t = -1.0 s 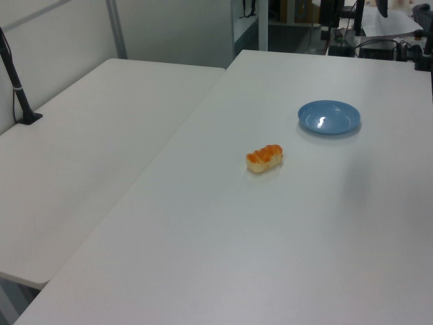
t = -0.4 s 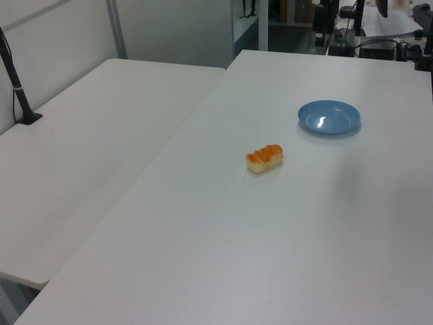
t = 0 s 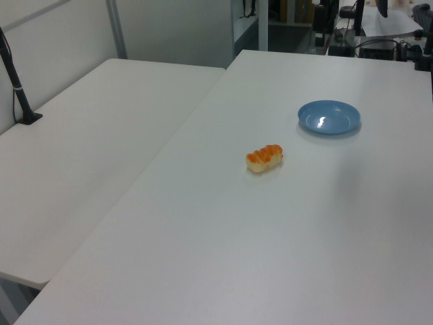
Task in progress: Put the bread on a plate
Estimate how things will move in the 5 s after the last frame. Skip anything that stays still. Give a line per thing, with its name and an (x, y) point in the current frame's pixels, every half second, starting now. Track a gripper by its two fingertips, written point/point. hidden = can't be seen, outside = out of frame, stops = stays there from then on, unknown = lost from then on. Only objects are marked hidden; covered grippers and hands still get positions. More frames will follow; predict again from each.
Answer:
bread roll: (265, 158) (265, 158) (265, 158) (265, 158) (265, 158) (265, 158) (265, 158) (265, 158) (264, 158) (263, 133) (290, 79)
gripper: (329, 34)/(320, 46) (329, 34)/(320, 46) (329, 34)/(320, 46) (324, 42)/(320, 54) (296, 67)/(311, 80) (273, 108)/(290, 122) (263, 140)/(281, 154) (259, 149)/(277, 163) (259, 157)/(266, 164) (257, 134)/(261, 138) (284, 79)/(287, 83)

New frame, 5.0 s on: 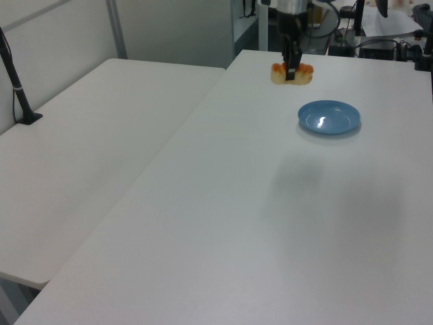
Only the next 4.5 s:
bread roll: (292, 74) (309, 82) (319, 98) (327, 104) (329, 111) stops
gripper: (288, 75)/(290, 79) (307, 82)/(306, 86) (317, 97)/(315, 100) (328, 102)/(326, 105) (334, 99)/(327, 111) (334, 92)/(325, 104) (338, 27)/(325, 35) (327, 18)/(313, 26) (327, 26)/(314, 34) (328, 26)/(314, 34)

